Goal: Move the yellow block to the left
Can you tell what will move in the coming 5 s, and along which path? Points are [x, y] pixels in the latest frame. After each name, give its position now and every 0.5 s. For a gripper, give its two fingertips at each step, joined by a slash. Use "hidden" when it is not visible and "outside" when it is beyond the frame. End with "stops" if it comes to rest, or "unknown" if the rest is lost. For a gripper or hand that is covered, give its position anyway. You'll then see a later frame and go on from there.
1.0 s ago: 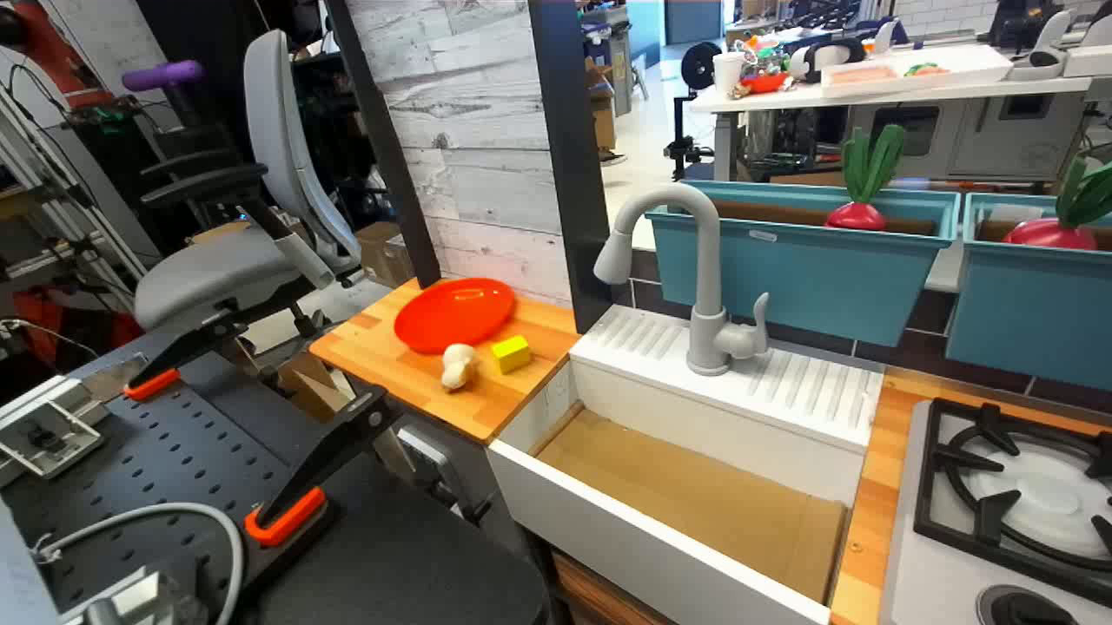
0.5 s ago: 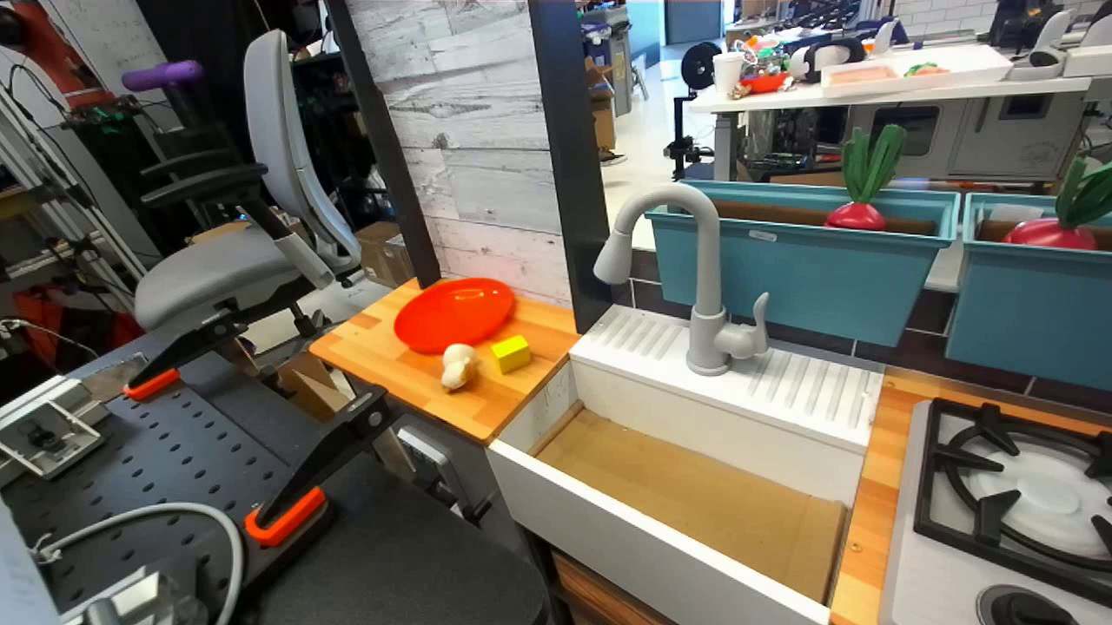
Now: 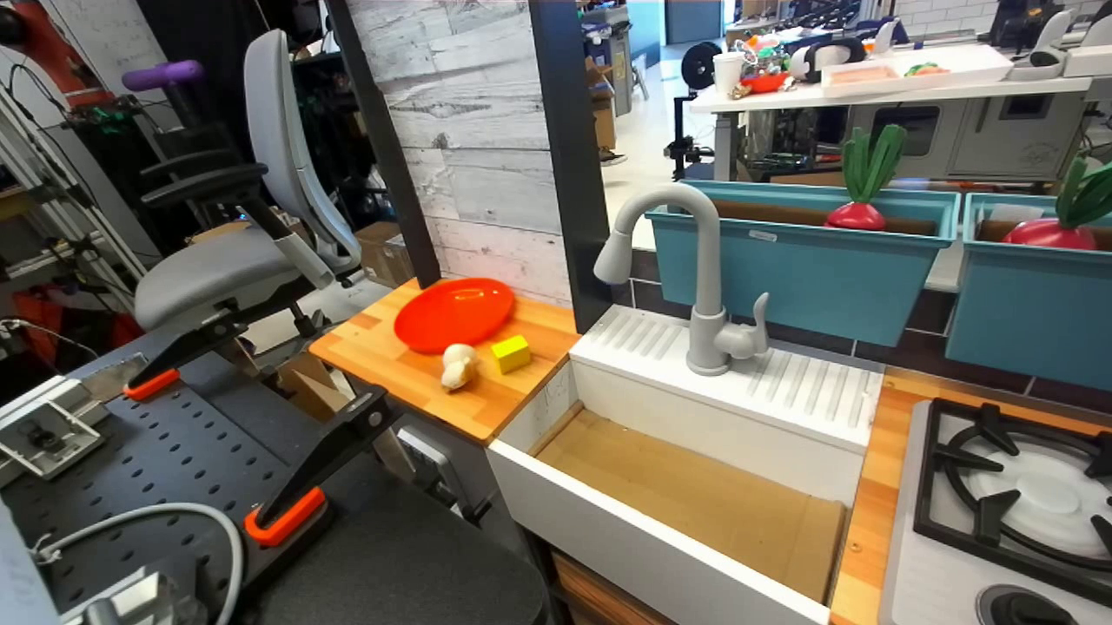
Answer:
gripper: outside outside outside [359, 84]/[335, 52] [374, 101]/[350, 69] [454, 241]/[433, 203] [518, 326]/[496, 283] [527, 367]/[507, 323] [532, 370]/[518, 339] [539, 361]/[536, 355] [541, 364]/[534, 348]

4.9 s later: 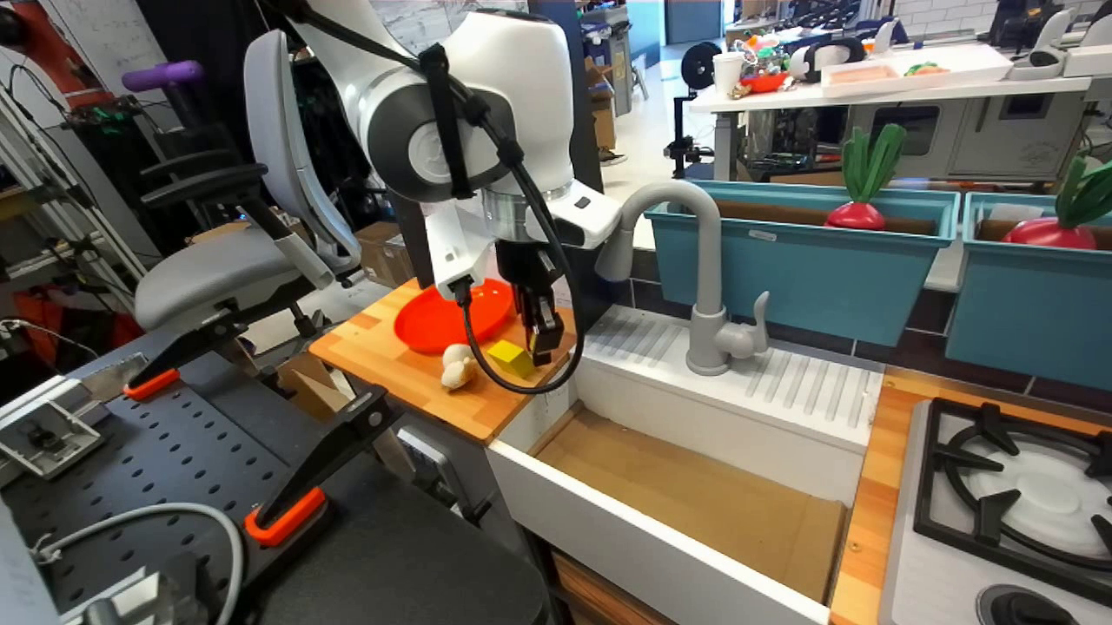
yellow block: [511, 358] [511, 358] [510, 358] [509, 358] [508, 351] [506, 333] [504, 315] [427, 270] [361, 268] [357, 292] [370, 315]
gripper: [541, 363]/[535, 351] [538, 357]/[521, 322] [525, 364]/[500, 326] [519, 373]/[492, 336] [527, 371]/[506, 346] [528, 366]/[513, 348] [524, 328]/[509, 312] [441, 266]/[425, 254] [369, 263]/[350, 257] [372, 290]/[353, 285] [382, 312]/[364, 307]

